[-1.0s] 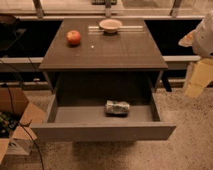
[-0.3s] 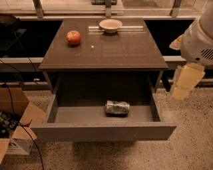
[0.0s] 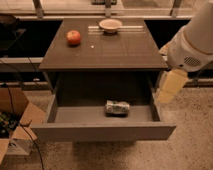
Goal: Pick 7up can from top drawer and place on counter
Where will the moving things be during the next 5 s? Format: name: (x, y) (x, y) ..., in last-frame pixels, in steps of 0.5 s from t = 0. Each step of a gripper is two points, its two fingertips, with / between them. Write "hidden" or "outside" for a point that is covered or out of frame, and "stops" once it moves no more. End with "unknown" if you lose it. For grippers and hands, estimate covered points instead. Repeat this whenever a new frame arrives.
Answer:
robot gripper with yellow fingers: (160, 105)/(158, 97) (149, 108)/(148, 100) (150, 108)/(148, 99) (132, 113)/(131, 104) (114, 119)/(114, 109) (110, 118)/(111, 108) (109, 118)/(110, 108) (111, 119)/(112, 108) (113, 121)/(114, 109) (115, 118)/(117, 108) (117, 117)/(119, 107)

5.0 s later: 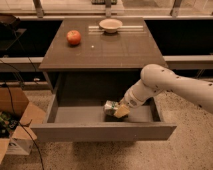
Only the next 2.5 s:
silver 7up can: (116, 109) (120, 98) (127, 79) (131, 56) (127, 47) (123, 43)
robot gripper with yellow fingers: (117, 117)/(119, 107) (121, 105)/(123, 95) (128, 86)/(130, 76) (131, 64)/(133, 54) (128, 54)/(130, 45) (124, 49)/(126, 41)

